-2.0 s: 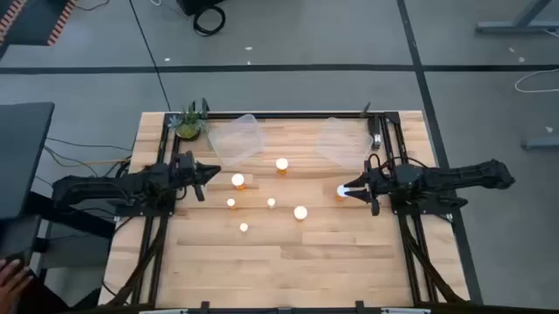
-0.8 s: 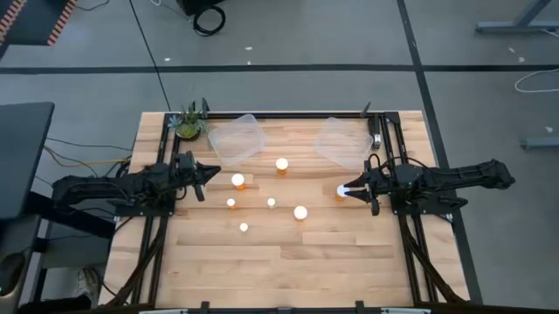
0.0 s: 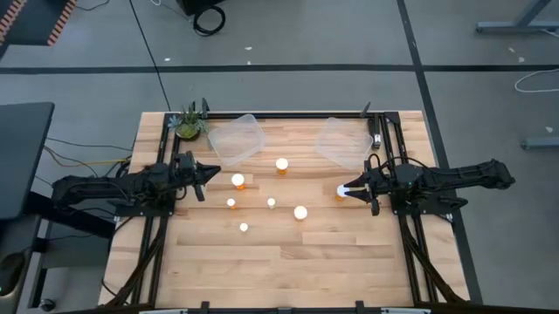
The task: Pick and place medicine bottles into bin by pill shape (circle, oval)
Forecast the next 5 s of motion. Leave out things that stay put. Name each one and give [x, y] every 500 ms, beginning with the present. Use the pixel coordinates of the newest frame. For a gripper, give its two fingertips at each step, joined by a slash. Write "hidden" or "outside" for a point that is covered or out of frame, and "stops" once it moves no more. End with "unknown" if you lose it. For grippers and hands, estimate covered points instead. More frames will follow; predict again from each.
robot's left gripper: [221, 167]/[221, 169] [221, 167]/[221, 168] [223, 175]/[223, 176] [225, 176]/[226, 177] [229, 177]/[230, 180] [225, 172]/[231, 181] [222, 175]/[229, 185] [224, 176]/[230, 187] [231, 174]/[237, 190] [236, 175]/[241, 190] [238, 176]/[242, 187]

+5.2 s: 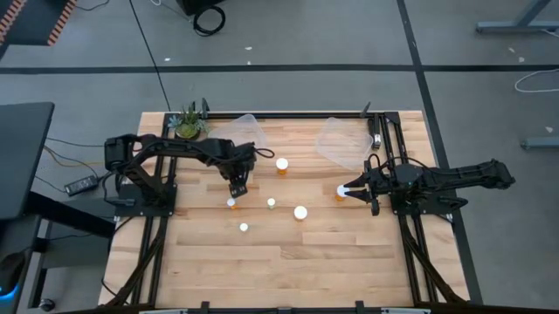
robot's left gripper: [238, 176]/[241, 186] [244, 163]/[247, 173] [247, 140]/[252, 149] [239, 126]/[245, 134] [230, 135]/[235, 142] [224, 139]/[230, 146] [221, 138]/[228, 146] [220, 134]/[228, 144] [238, 130]/[245, 142] [251, 144]/[256, 156] [266, 143]/[270, 158]

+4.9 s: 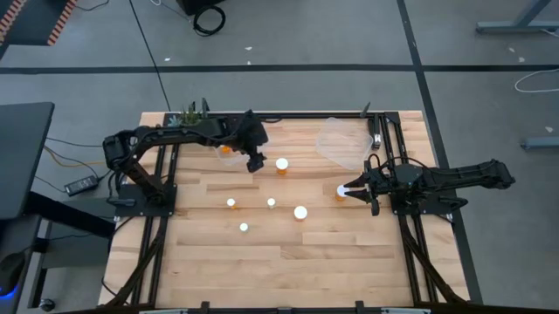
robot's left gripper: [262, 145]/[266, 159] [276, 140]/[280, 155] [287, 145]/[290, 159] [287, 154]/[288, 168] [285, 156]/[285, 175] [284, 160]/[284, 173] [282, 162]/[282, 173] [275, 165]/[275, 172] [277, 163]/[277, 176] [285, 162]/[286, 175] [283, 162]/[283, 173]

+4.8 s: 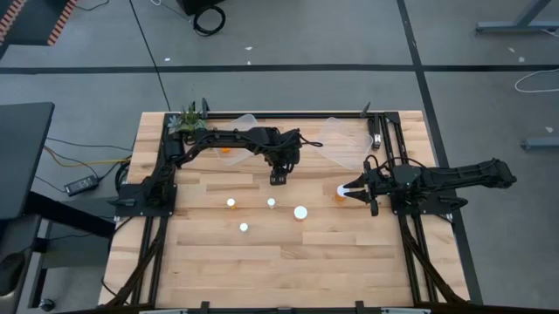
robot's left gripper: [284, 164]/[285, 174] [279, 160]/[280, 170] [271, 153]/[272, 163] [254, 136]/[257, 146] [246, 125]/[251, 134] [244, 126]/[249, 134] [246, 124]/[251, 133] [245, 124]/[251, 134] [245, 117]/[251, 129] [260, 120]/[264, 134] [273, 146]/[276, 160]

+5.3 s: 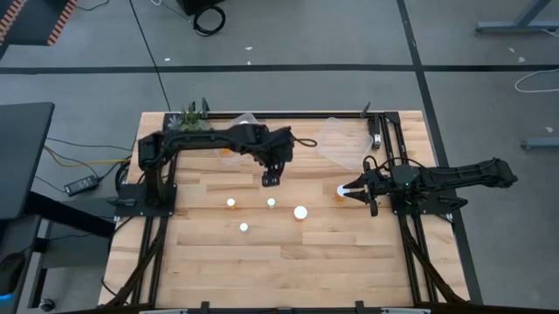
robot's left gripper: [278, 160]/[279, 174] [286, 175]/[286, 190] [294, 187]/[294, 201] [296, 199]/[297, 212] [307, 195]/[309, 208] [307, 196]/[308, 210] [305, 199]/[305, 220] [306, 200]/[304, 222] [302, 205]/[300, 226] [301, 208]/[299, 226] [301, 211]/[299, 223]

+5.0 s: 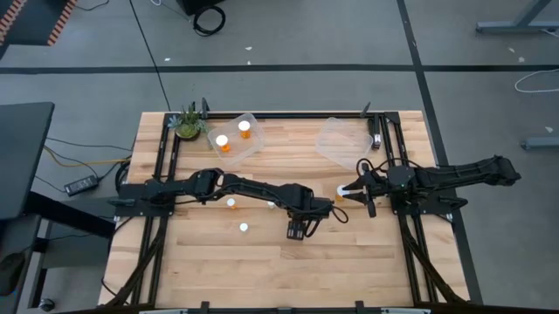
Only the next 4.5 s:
robot's left gripper: [301, 211]/[299, 223] [296, 208]/[295, 219] [289, 188]/[290, 199] [279, 173]/[280, 183] [266, 140]/[269, 151] [247, 110]/[252, 121] [250, 110]/[255, 121] [245, 126]/[249, 135] [240, 137]/[244, 145] [237, 140]/[242, 148]

